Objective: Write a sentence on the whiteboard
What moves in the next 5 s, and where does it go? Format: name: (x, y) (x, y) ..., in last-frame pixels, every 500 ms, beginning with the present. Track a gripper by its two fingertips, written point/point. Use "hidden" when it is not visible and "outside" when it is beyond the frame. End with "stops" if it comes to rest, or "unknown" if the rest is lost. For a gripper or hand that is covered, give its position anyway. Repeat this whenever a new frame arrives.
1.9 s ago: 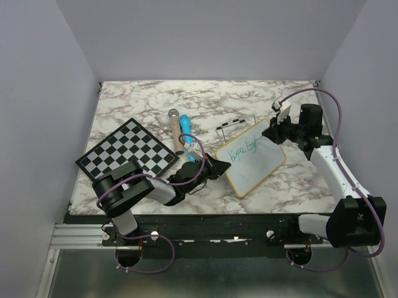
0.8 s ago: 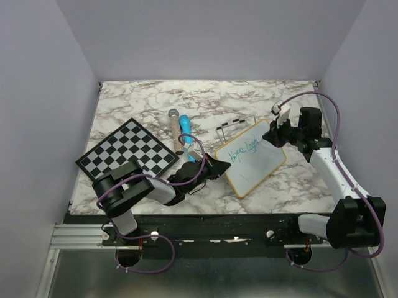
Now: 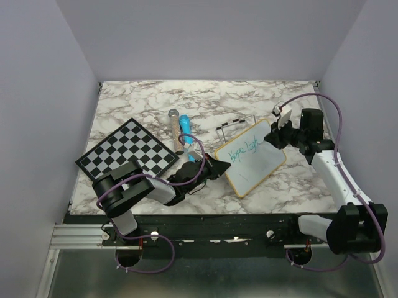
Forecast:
green marker pen: (268, 137) (272, 129) (270, 131) (271, 132) (270, 133) (269, 135) (268, 134) (269, 131) (269, 132) stops
robot's right gripper: (266, 137)/(267, 136) (270, 128)/(271, 127) (268, 130)/(270, 129) (270, 130)/(271, 129) (268, 132)/(270, 131) (266, 134)/(267, 133) (266, 133)/(267, 132) (268, 130)/(269, 129) (267, 130)/(268, 130) (266, 133)/(267, 132) (268, 135)/(269, 134)

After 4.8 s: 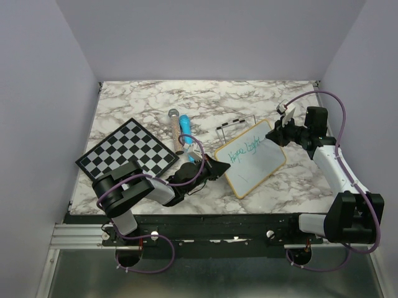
green marker pen: (269, 135) (271, 133) (272, 131) (272, 131) (273, 132) (273, 134) (271, 138) (268, 140) (262, 152) (259, 158) (257, 163)
robot's right gripper: (267, 135)/(268, 134) (269, 133)/(271, 132) (270, 129)/(271, 128) (268, 130)/(269, 129) (269, 132)/(270, 131) (271, 133)/(272, 132) (268, 137)/(269, 136) (264, 139)/(265, 138) (261, 150)/(261, 149) (257, 156)/(258, 154) (255, 160)/(256, 159)

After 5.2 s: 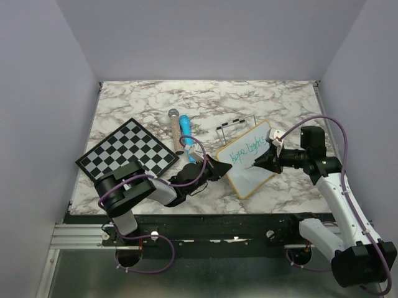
green marker pen: (257, 165) (257, 165) (253, 167) (249, 169) (247, 170) (247, 169) (247, 169) (248, 163) (247, 163) (247, 165) (248, 169)
robot's right gripper: (254, 163)/(255, 161) (255, 163)/(255, 161) (247, 171)/(247, 170) (244, 169)/(244, 167) (243, 169)/(243, 167) (243, 169)/(244, 167) (243, 168)/(243, 166) (245, 162)/(245, 161) (243, 162)/(244, 160) (243, 164)/(243, 163) (244, 169)/(245, 168)

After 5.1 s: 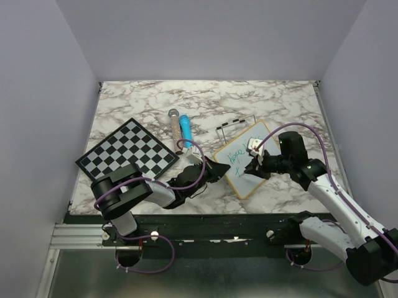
green marker pen: (249, 170) (251, 167) (251, 161) (253, 160) (253, 160) (252, 161) (252, 161) (251, 160) (250, 159) (250, 160) (252, 164)
robot's right gripper: (245, 170)/(245, 169) (248, 166)/(248, 164) (249, 159)/(249, 158) (250, 159)/(250, 157) (250, 159)/(250, 157) (249, 159)/(250, 157) (249, 159)/(250, 158) (249, 160)/(249, 158) (247, 157)/(248, 156) (247, 157)/(247, 156) (248, 163)/(249, 162)

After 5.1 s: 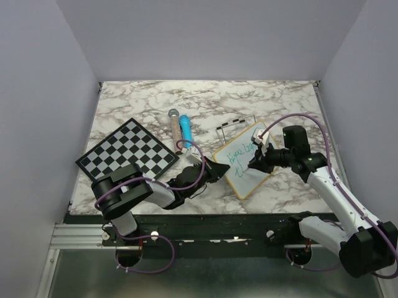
green marker pen: (252, 165) (252, 164) (251, 160) (251, 159) (251, 161) (252, 159) (253, 160) (254, 163) (256, 160) (256, 156) (254, 156)
robot's right gripper: (249, 165)/(249, 163) (248, 162)/(249, 160) (248, 158)/(249, 157) (249, 157)/(250, 155) (247, 159)/(248, 158) (249, 157)/(250, 155) (250, 159)/(250, 157) (252, 163)/(253, 162) (251, 159)/(252, 158) (252, 155)/(253, 154) (251, 154)/(252, 153)

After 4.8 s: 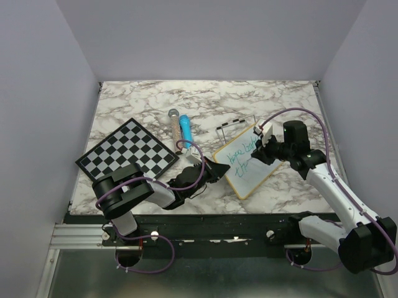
green marker pen: (255, 155) (253, 158) (254, 161) (257, 160) (261, 151) (266, 150) (264, 153) stops
robot's right gripper: (252, 154)/(253, 152) (250, 157)/(251, 155) (251, 161)/(252, 159) (254, 159)/(255, 158) (258, 150)/(259, 149) (263, 149)/(264, 147) (262, 152)/(263, 150) (262, 152)/(262, 151) stops

